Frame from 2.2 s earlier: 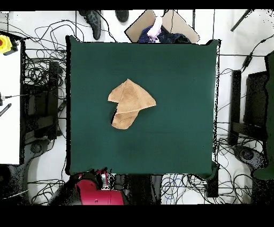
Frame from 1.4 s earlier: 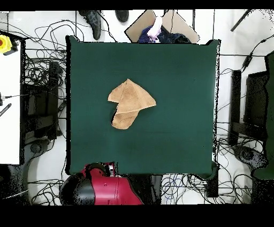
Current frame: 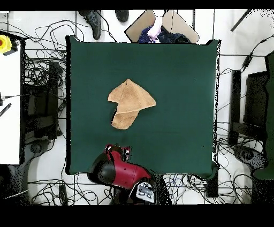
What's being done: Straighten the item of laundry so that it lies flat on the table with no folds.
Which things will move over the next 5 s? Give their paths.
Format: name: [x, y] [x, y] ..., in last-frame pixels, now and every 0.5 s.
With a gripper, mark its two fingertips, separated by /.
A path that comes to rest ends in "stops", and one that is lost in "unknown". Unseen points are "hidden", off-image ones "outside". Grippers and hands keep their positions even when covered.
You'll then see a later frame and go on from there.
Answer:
gripper: [119, 145]/[126, 146] [116, 143]/[123, 145] [110, 139]/[117, 141] [107, 133]/[114, 135] [107, 132]/[114, 135] [108, 131]/[115, 134] [108, 128]/[115, 132] [108, 126]/[115, 129] [108, 120]/[115, 124] [101, 117]/[108, 121] [101, 111]/[108, 115]

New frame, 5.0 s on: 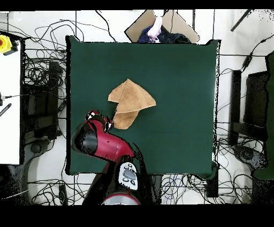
gripper: [101, 112]/[108, 116] [107, 107]/[113, 111] [112, 109]/[118, 112] [111, 112]/[118, 115] [112, 113]/[119, 116] [113, 116]/[120, 119] [114, 117]/[121, 120] [115, 118]/[122, 121] [116, 119]/[123, 122] [118, 119]/[125, 121] [119, 118]/[123, 120]

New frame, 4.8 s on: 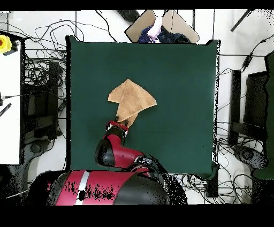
tan towel: [130, 104] [130, 103] [129, 105] [129, 109] [126, 111] [118, 120] [109, 128] [104, 136] [97, 147] [89, 162] [82, 174]
gripper: [118, 118]/[125, 121] [118, 118]/[118, 118] [116, 117]/[116, 117] [116, 126]/[116, 126] [115, 129]/[115, 129] [103, 139]/[103, 139] [93, 154]/[93, 154] [91, 161]/[91, 161] [85, 173]/[85, 173] [75, 189]/[75, 189] [63, 204]/[63, 204]

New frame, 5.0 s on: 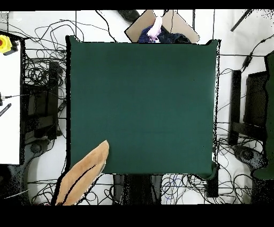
tan towel: [82, 174] [80, 179] [77, 183] [73, 190] [71, 193] [73, 196] [71, 198] [71, 197] [77, 192] [84, 190] [91, 187]
gripper: [63, 204]/[63, 204] [57, 213]/[57, 213] [50, 223]/[50, 223] outside outside outside outside outside outside [67, 212]/[67, 212] [78, 197]/[78, 197]

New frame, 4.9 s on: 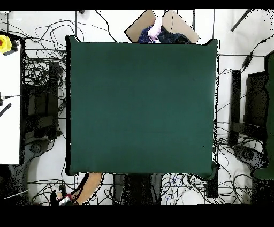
tan towel: [89, 188] [98, 182] [105, 172] [104, 161] [103, 147] [100, 132] [98, 127] [100, 125] stops
gripper: [75, 200]/[75, 200] [88, 183]/[88, 183] [102, 160]/[102, 160] [106, 140]/[106, 140] [96, 127]/[96, 127] [87, 113]/[87, 113] [84, 112]/[90, 115] [82, 114]/[90, 118] [83, 123]/[91, 127] [89, 139]/[97, 143] [87, 151]/[95, 155]

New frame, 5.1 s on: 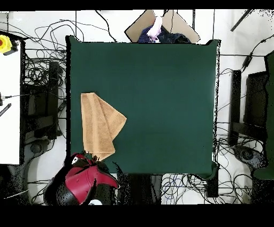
gripper: [87, 152]/[95, 155] [100, 153]/[107, 157] [112, 151]/[119, 156] [115, 146]/[121, 151] [121, 138]/[127, 143] [122, 135]/[127, 140] [117, 134]/[123, 139] [117, 131]/[123, 136] [117, 128]/[123, 132] stops

